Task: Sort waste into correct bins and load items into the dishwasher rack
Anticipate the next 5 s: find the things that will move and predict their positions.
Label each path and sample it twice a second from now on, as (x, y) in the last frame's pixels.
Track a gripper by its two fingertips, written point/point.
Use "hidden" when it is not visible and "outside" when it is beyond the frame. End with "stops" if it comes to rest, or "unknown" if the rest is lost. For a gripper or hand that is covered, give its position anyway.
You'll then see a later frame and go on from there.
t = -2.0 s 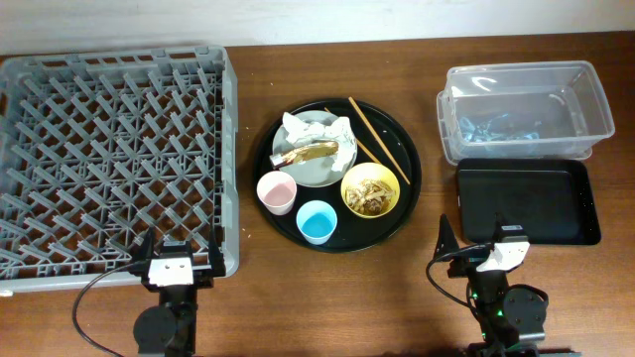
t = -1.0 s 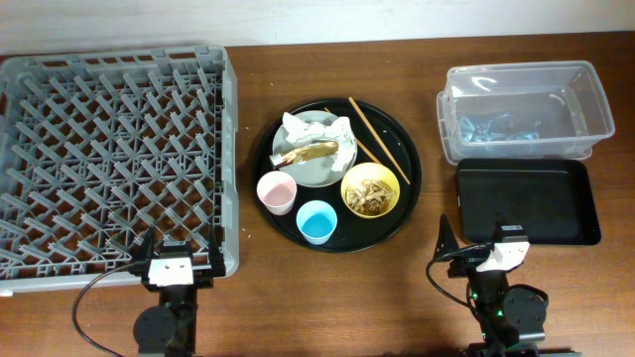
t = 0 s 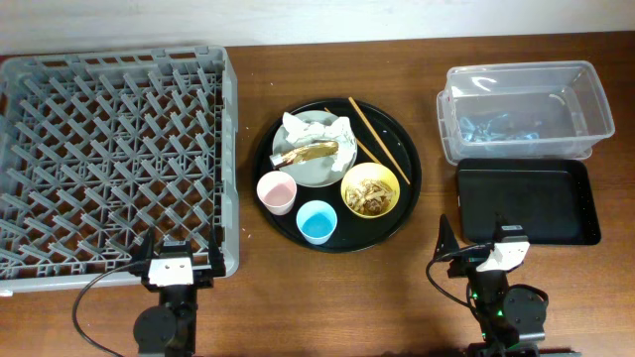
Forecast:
robot's left gripper: (153, 229)/(208, 225) (153, 229)/(208, 225) (159, 227)/(214, 225) (139, 214)/(201, 211) (128, 151)/(195, 156) (168, 76)/(229, 93) (209, 83)/(260, 100) (245, 57)/(295, 78) (301, 113)/(334, 138) (307, 126)/(338, 150) (281, 91)/(323, 106)
robot's right gripper: (446, 216)/(496, 214) (449, 215)/(499, 214) (455, 213)/(507, 215) (471, 202)/(528, 204) (479, 177)/(543, 176) (467, 152)/(528, 149) (442, 157)/(496, 151) (440, 161)/(493, 154) (439, 163)/(493, 156) (438, 165)/(491, 159) (418, 122)/(465, 127)

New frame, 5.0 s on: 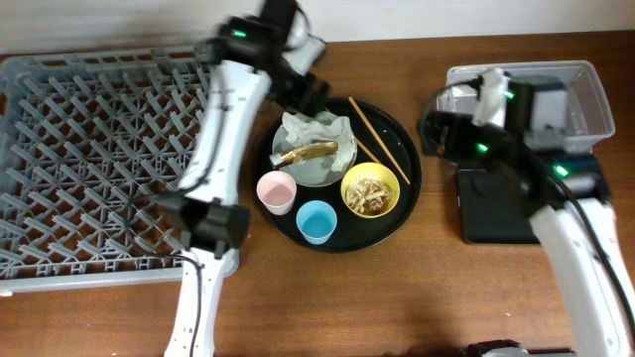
gold wrapper: (305, 154) (305, 154) (305, 154) (305, 154) (304, 154) (306, 157) (320, 168) (364, 151) (447, 102) (499, 94) (488, 117)
large crumpled white napkin: (338, 140) (338, 140) (338, 140) (338, 140) (336, 142) (334, 145) (335, 151) (362, 120) (415, 50) hidden (526, 114)
robot's left gripper: (281, 91)/(323, 106) (130, 70)/(181, 58) (117, 73)/(168, 59) stops
robot's right gripper: (418, 122)/(465, 127) (340, 100)/(386, 106) (316, 110)/(355, 119) (308, 114)/(343, 138) (315, 128)/(343, 158) (314, 127)/(344, 154) (330, 142)/(330, 142) (333, 114)/(333, 114) (485, 53)/(485, 53) (538, 75)/(540, 85) (491, 24)/(525, 58)

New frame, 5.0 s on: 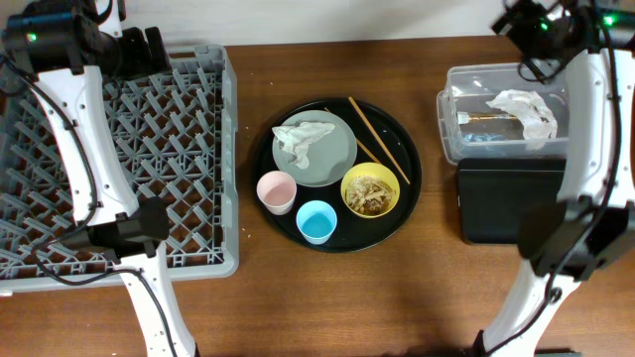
small crumpled white napkin: (302, 140) (302, 140) (302, 140) (302, 140) (300, 142) (302, 147) (335, 100) (399, 70) (470, 75) (496, 87) (490, 102)
robot's right gripper: (491, 24)/(525, 58) (325, 71)/(375, 73) (316, 95)/(361, 93) (304, 122)/(341, 118) (285, 141)/(318, 132) (303, 144)/(305, 143) (324, 97)/(324, 97) (495, 61)/(496, 61) (518, 79)/(558, 97) (509, 80)/(548, 97) (430, 69)/(465, 79)

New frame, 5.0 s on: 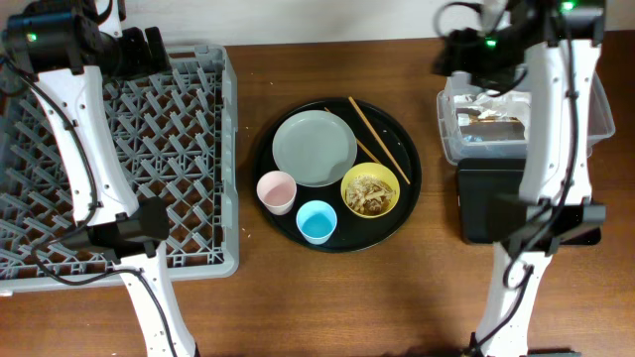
yellow bowl: (370, 190) (370, 190) (370, 190) (375, 190) (389, 189) (402, 187) (477, 177) (508, 184) (516, 184) (527, 171) (526, 169)
food scraps: (369, 196) (369, 196) (369, 196) (375, 196) (388, 195) (402, 193) (481, 183) (517, 196) (521, 209) stops
robot's right gripper: (430, 69)/(465, 79) (355, 115)/(393, 118) (343, 170)/(367, 172) (337, 193)/(352, 193) (350, 198)/(350, 198) (374, 187)/(375, 187) (467, 170)/(467, 170) (499, 175)/(500, 175) (524, 176)/(524, 176) (535, 164)/(535, 164) (539, 159)/(539, 159)

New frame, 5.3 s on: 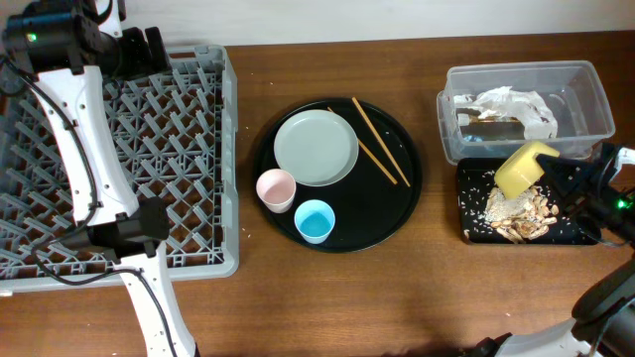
yellow bowl: (524, 170) (521, 173) (508, 175) (421, 162) (389, 191) (375, 200) stops
blue cup: (315, 221) (315, 221) (315, 221) (315, 221) (315, 221) (315, 221) (315, 221) (315, 221) (321, 221) (318, 160) (302, 107)
robot's left gripper: (117, 73)/(168, 59) (117, 73)/(168, 59) (117, 73)/(168, 59) (117, 73)/(168, 59) (117, 73)/(168, 59) (117, 73)/(168, 59) (117, 73)/(168, 59) (117, 73)/(168, 59) (117, 73)/(168, 59) (124, 72)/(174, 57) (243, 51)/(261, 35)
robot's right gripper: (540, 158)/(539, 158) (539, 159)/(538, 159) (524, 160)/(524, 160) (404, 159)/(404, 159) (357, 193)/(357, 193) (333, 188)/(358, 188) (313, 157)/(337, 155) (323, 213)/(343, 208) (336, 216)/(336, 215) (356, 156)/(356, 156) (319, 98)/(319, 98)

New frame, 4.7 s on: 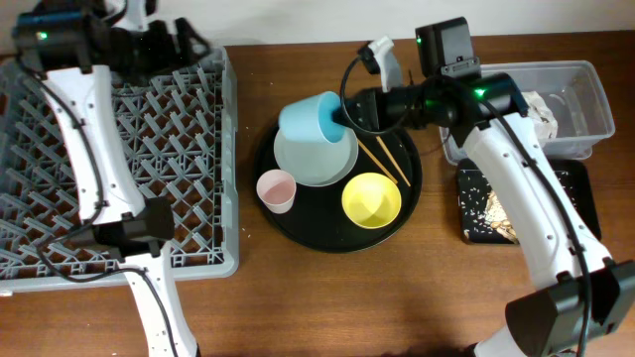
blue cup: (313, 119) (295, 99) (288, 71) (288, 58) (293, 52) (280, 50) (221, 61) (198, 134) (193, 179) (200, 204) (204, 219)
robot's left gripper: (162, 65)/(205, 49) (255, 44)/(257, 27) (286, 48)/(284, 34) (303, 52)/(299, 39) (310, 54)/(307, 44) (296, 50)/(296, 40) (204, 53)/(225, 43) (137, 109)/(177, 101) (180, 199)/(212, 192) (171, 216)/(219, 206) (161, 173)/(213, 161)
robot's right gripper: (338, 119)/(338, 119) (317, 95)/(318, 95) (312, 66)/(312, 66) (312, 53)/(312, 52) (310, 45)/(318, 41) (309, 45)/(334, 40) (353, 81)/(383, 94) (364, 95)/(401, 105) (369, 96)/(408, 107) (370, 98)/(409, 108) (354, 131)/(395, 138)

